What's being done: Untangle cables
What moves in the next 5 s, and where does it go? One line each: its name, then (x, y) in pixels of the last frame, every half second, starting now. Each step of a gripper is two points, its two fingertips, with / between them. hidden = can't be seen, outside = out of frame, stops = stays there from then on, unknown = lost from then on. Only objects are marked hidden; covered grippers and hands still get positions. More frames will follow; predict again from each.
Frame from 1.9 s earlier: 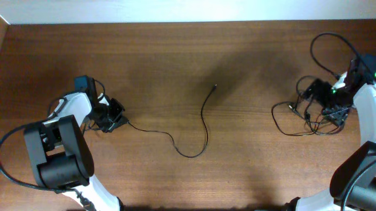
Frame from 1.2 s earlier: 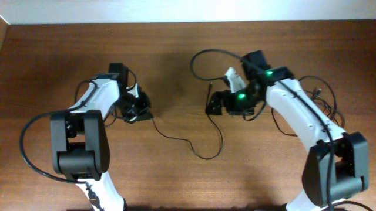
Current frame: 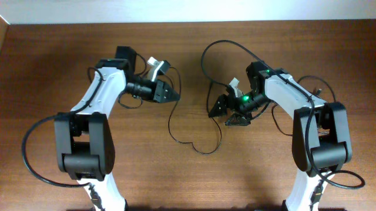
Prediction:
thin black cable: (189, 114) (183, 111) (172, 107) (164, 103) (167, 101) (169, 99) (171, 101) (170, 107) (169, 114) stops
robot's left gripper: (175, 97)/(179, 97) (140, 80)/(160, 74) (100, 91)/(125, 80) stops
robot's right gripper: (210, 116)/(225, 123) (203, 127)/(220, 132) (187, 137)/(192, 136) (167, 131)/(167, 131) (191, 119)/(192, 119) (200, 90)/(200, 90) (182, 117)/(182, 117) (185, 133)/(188, 128) (178, 100)/(187, 93) (160, 105)/(166, 87) (156, 100)/(157, 94)

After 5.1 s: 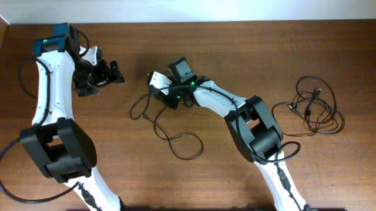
thin black cable: (169, 115) (173, 129) (175, 143) (176, 146) (178, 153) (179, 156) (180, 158) (180, 158) (179, 159) (176, 162) (175, 163)
robot's left gripper: (100, 91)/(124, 81) (100, 91)/(124, 81) (100, 91)/(124, 81) (100, 85)/(124, 75) (120, 142)/(143, 128) (127, 153)/(149, 142) (131, 157)/(155, 150) (127, 166)/(154, 161) (129, 156)/(154, 145) (113, 112)/(130, 96) (113, 112)/(130, 96)
robot's right gripper: (157, 97)/(157, 97) (173, 111)/(173, 111) (174, 135)/(184, 122) (174, 141)/(185, 122) (179, 158)/(191, 142) (180, 160)/(192, 144) (178, 165)/(189, 148) (178, 165)/(189, 148) (177, 165)/(188, 149) (175, 180)/(182, 155) (173, 181)/(181, 155)

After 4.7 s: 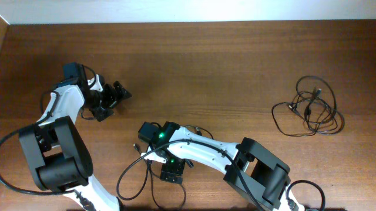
thin black cable: (175, 163) (175, 163) (168, 165) (157, 155) (156, 151) (159, 141) (266, 78) (281, 81) (296, 84) (312, 86) (306, 86)
robot's right gripper: (174, 181)/(181, 155) (168, 180)/(177, 155) (165, 174)/(168, 161) (172, 145)/(172, 145) (159, 145)/(171, 126) (158, 127)/(158, 127) (306, 46)/(307, 46) (320, 73)/(320, 73) (283, 85)/(283, 85) (342, 72)/(342, 72) (289, 77)/(291, 77)

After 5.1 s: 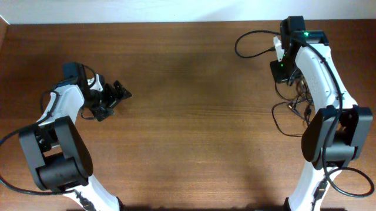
robot's right gripper: (284, 78)/(286, 78) (271, 81)/(298, 75) (271, 81)/(298, 75) (271, 81)/(298, 75) (271, 81)/(298, 75) (296, 58)/(334, 52) (341, 77)/outside (360, 128)/outside (302, 159)/(344, 157) (311, 128)/(362, 127) (278, 122)/(314, 117)

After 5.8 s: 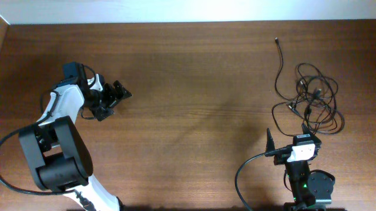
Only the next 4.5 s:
robot's left gripper: (113, 111)/(130, 95) (113, 112)/(130, 96) (92, 91)/(116, 77) (115, 101)/(141, 97) (121, 142)/(145, 138) (119, 129)/(148, 134) (112, 127)/(143, 131) stops

